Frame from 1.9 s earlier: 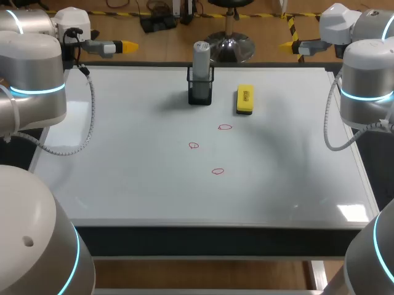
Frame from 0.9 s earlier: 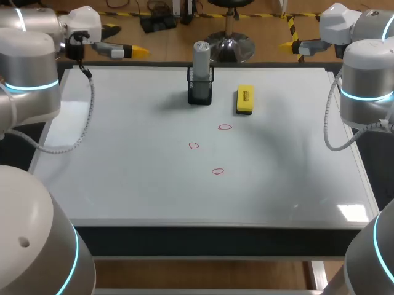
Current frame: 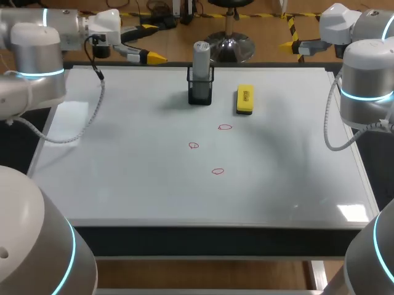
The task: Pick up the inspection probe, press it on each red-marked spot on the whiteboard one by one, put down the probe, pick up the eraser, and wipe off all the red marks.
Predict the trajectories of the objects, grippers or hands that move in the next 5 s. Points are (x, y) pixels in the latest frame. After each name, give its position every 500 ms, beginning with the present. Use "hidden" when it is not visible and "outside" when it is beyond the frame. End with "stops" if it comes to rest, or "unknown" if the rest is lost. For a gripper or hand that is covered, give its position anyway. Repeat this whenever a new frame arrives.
grey cylindrical inspection probe: (201, 71) (201, 71) (201, 71) (201, 71) (201, 71) (200, 70) (200, 64) (201, 55) (201, 41) (196, 26) (171, 32)
robot's left gripper: (162, 42) (177, 47) (196, 51) (204, 53) (210, 55) (210, 56) (208, 52) (210, 41) (210, 25) (205, 11) (178, 17)

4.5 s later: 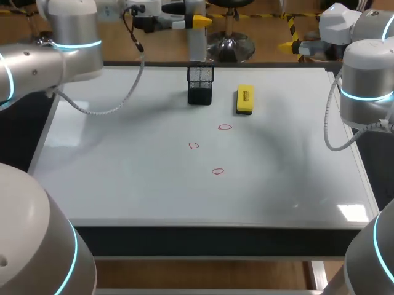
grey cylindrical inspection probe: (196, 26) (171, 32) (141, 42) (118, 53) (114, 53) stops
robot's left gripper: (205, 11) (178, 17) (148, 28) (126, 38) (121, 39) stops
robot's right gripper: (298, 33) (298, 33) (298, 33) (298, 33) (298, 33) (297, 33) (286, 43) (280, 45) (272, 44) stops

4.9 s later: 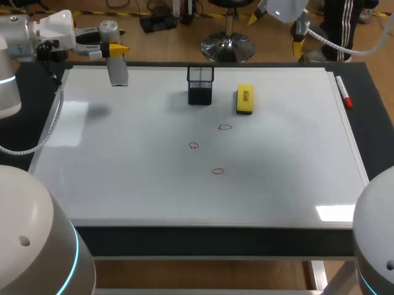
yellow whiteboard eraser: (245, 100) (245, 100) (245, 100) (245, 100) (245, 100) (245, 100) (245, 100) (246, 99) (258, 95) (283, 89) (308, 84)
robot's right gripper: (273, 40) (263, 54) (255, 70) (252, 84) (251, 91) (248, 99) (247, 99) (247, 100) (254, 91) (284, 77) (310, 84)

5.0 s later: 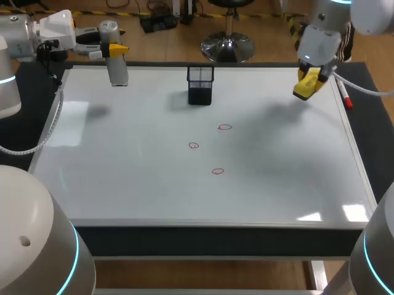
grey cylindrical inspection probe: (114, 53) (114, 53) (116, 54) (132, 61) (163, 82) (178, 98) (189, 110) (192, 116) stops
robot's left gripper: (121, 39) (121, 39) (121, 39) (140, 47) (176, 70) (193, 87) (200, 98) (202, 104) stops

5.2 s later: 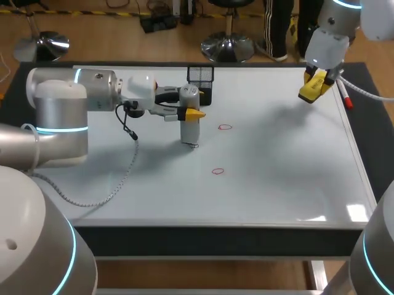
grey cylindrical inspection probe: (190, 114) (169, 118) (148, 121) (122, 131) (101, 141) (96, 144) stops
yellow whiteboard eraser: (315, 86) (315, 86) (315, 86) (315, 86) (315, 86) (315, 86) (304, 94) (279, 115) (241, 137) (205, 144) (188, 145)
robot's left gripper: (199, 102) (186, 99) (158, 107) (131, 117) (107, 127) (103, 129) stops
robot's right gripper: (316, 87) (316, 87) (316, 87) (316, 87) (316, 87) (316, 87) (307, 93) (282, 112) (242, 138) (206, 144) (185, 143)

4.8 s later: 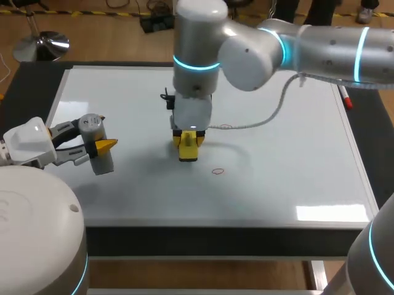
grey cylindrical inspection probe: (96, 144) (96, 144) (96, 144) (96, 144) (96, 144) (96, 144) (96, 144) (97, 143) (98, 141) (100, 138) (114, 125)
yellow whiteboard eraser: (188, 145) (188, 145) (190, 144) (200, 140) (210, 136) (230, 125) (268, 117) (297, 117) (307, 120) (316, 123) (322, 125)
robot's left gripper: (103, 129) (103, 129) (103, 129) (103, 129) (103, 129) (103, 129) (103, 129) (104, 129) (104, 129) (104, 129) (118, 110)
robot's right gripper: (189, 143) (185, 143) (190, 143) (201, 141) (209, 135) (229, 124) (269, 114) (307, 119) (322, 124) stops

